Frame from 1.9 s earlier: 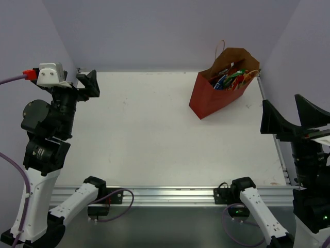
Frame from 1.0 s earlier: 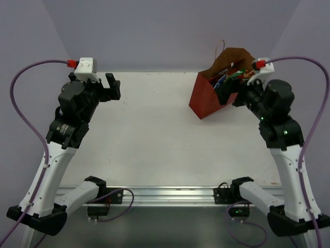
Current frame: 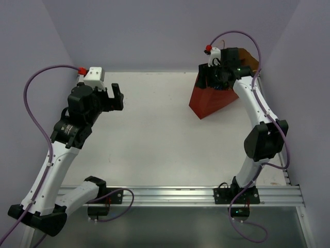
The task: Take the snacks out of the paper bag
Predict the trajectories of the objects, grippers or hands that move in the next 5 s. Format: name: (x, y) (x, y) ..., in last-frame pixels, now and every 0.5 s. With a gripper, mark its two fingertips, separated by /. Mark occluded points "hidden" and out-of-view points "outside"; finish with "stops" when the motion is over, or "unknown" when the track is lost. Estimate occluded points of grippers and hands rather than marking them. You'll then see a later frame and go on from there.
red paper bag: (223, 84) (223, 84) (219, 86) (200, 96) (168, 113) (157, 118) stops
blue snack bag: (220, 84) (220, 84) hidden hidden (153, 126) stops
large red and orange snack bag: hidden hidden (233, 85) (214, 95) (180, 117) (167, 125) stops
robot's left gripper: (102, 94)/(123, 95) (102, 96)/(123, 97) (102, 96)/(123, 98) (102, 96)/(123, 98) (95, 95)/(117, 97) (99, 93)/(121, 95) (127, 89)/(144, 95) (138, 97)/(153, 103) (136, 96)/(147, 101) (141, 98)/(149, 102) (145, 98)/(145, 98)
robot's right gripper: (196, 86)/(205, 84) (198, 87)/(200, 86) (195, 88)/(195, 88) (168, 103)/(169, 103) (132, 129)/(133, 128) (133, 125)/(145, 113) (158, 113)/(175, 101) (170, 116)/(188, 104) (169, 117)/(187, 105) (168, 116)/(186, 104) (164, 114)/(182, 103)

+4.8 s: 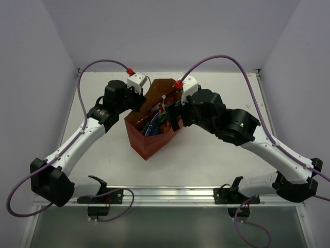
red Doritos bag: (163, 107) (160, 109) (156, 110) (154, 112) (154, 113) (154, 110) (154, 103) (185, 85) (212, 71) (197, 81) (192, 99)
blue snack bag: (153, 126) (150, 128) (148, 129) (146, 131) (146, 132) (147, 132) (146, 132) stops
green and yellow candy bag: (163, 117) (162, 117) (160, 118) (159, 118) (159, 119) (159, 119) (159, 115) stops
robot's left gripper: (146, 99)/(146, 99) (142, 94)/(142, 94) (136, 94)/(136, 94) (133, 94)/(133, 94) (133, 96)/(133, 96) (133, 97)/(133, 97) (132, 97)/(132, 97) stops
robot's right gripper: (167, 116)/(185, 104) (151, 103)/(171, 94) (155, 112)/(171, 110) (156, 107)/(173, 109) (152, 105)/(165, 110) (155, 108)/(155, 108) (154, 95)/(154, 95) (182, 66)/(182, 66) (229, 55)/(229, 55) (194, 58)/(194, 58) (194, 120)/(200, 123)

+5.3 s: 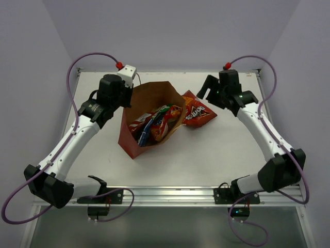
red Doritos bag: (141, 123) (141, 123) (141, 124) (141, 125) (141, 124) (140, 121) (141, 109) (176, 81) (209, 82) (207, 82) (208, 94)
robot's right gripper: (197, 96)/(211, 102) (162, 89)/(176, 91) (144, 107)/(159, 110) (144, 117)/(158, 120) (143, 116)/(153, 118) (145, 115)/(145, 115) (141, 94)/(141, 94) (203, 57)/(203, 57) (227, 64)/(227, 64) (217, 76)/(217, 77) (226, 93)/(236, 104)

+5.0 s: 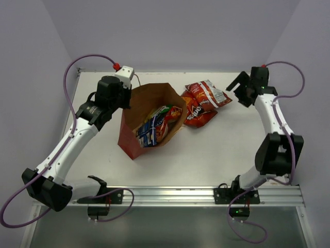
blue snack bag: (147, 132) (147, 133) (147, 134) (148, 135) (159, 122) (187, 87) (232, 91) (240, 90) (237, 100) (238, 109) (238, 109)
robot's right gripper: (227, 90)/(238, 101) (175, 88)/(190, 90) (139, 123)/(153, 121) (144, 126)/(157, 126) (150, 127)/(150, 127) (168, 82)/(168, 82) (245, 81)/(245, 81) (246, 78)/(246, 78) (237, 104)/(237, 105) (246, 99)/(255, 114) (182, 88)/(198, 91)

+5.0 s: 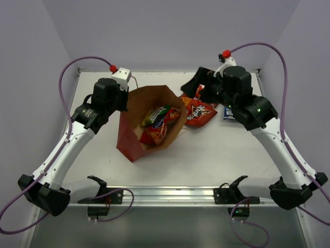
red paper bag: (149, 121) (149, 121) (150, 122) (150, 123) (150, 123) (146, 122) (140, 120) stops
green and yellow candy bag: (155, 116) (155, 117) (155, 118) (156, 116) (158, 114) (191, 95) (212, 121) (176, 142) (178, 147) stops
large red and orange snack bag: (159, 127) (159, 128) (159, 129) (159, 129) (159, 129) (156, 126) (154, 125) (152, 125) stops
robot's left gripper: (127, 99)/(127, 99) (128, 99)/(128, 99) (129, 99)/(129, 99) (129, 100)/(129, 100) (127, 99)/(127, 99) (123, 99)/(123, 99) (112, 99)/(112, 99) (111, 99)/(111, 99) (113, 99)/(113, 99) stops
robot's right gripper: (182, 88)/(198, 91) (143, 115)/(159, 115) (143, 121)/(158, 123) (154, 122)/(154, 122) (156, 109)/(156, 109) (202, 78)/(202, 78) (210, 110)/(210, 110) (181, 136)/(181, 136) (194, 144)/(205, 147) (170, 92)/(185, 93) (141, 110)/(156, 110)

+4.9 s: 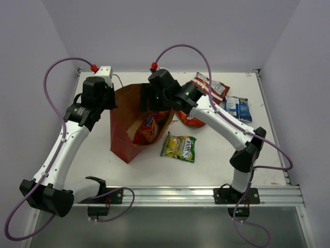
red paper bag: (139, 120) (141, 122) (138, 120) (136, 121) (132, 120) (132, 117) (119, 112) (106, 106) (106, 107) (107, 106) (103, 104)
large red and orange snack bag: (151, 126) (153, 128) (149, 127) (142, 122) (132, 101) (166, 85) (201, 107) (157, 121) (153, 131) (153, 127) (152, 122)
robot's left gripper: (114, 99)/(114, 99) (113, 99)/(113, 99) (115, 100)/(115, 100) (114, 102)/(114, 102) (113, 103)/(113, 103) (109, 104)/(109, 104) (99, 100)/(99, 100) (75, 98)/(75, 98) (77, 103)/(83, 100) (77, 100)/(83, 97) (75, 97)/(83, 93)
robot's right gripper: (140, 107)/(155, 107) (152, 129)/(165, 128) (151, 122)/(151, 122) (138, 116)/(138, 116) (125, 90)/(125, 90) (178, 62)/(178, 62) (201, 96)/(201, 96) (151, 107)/(151, 107) (160, 127)/(160, 127) (155, 115)/(155, 115) (160, 112)/(172, 110)

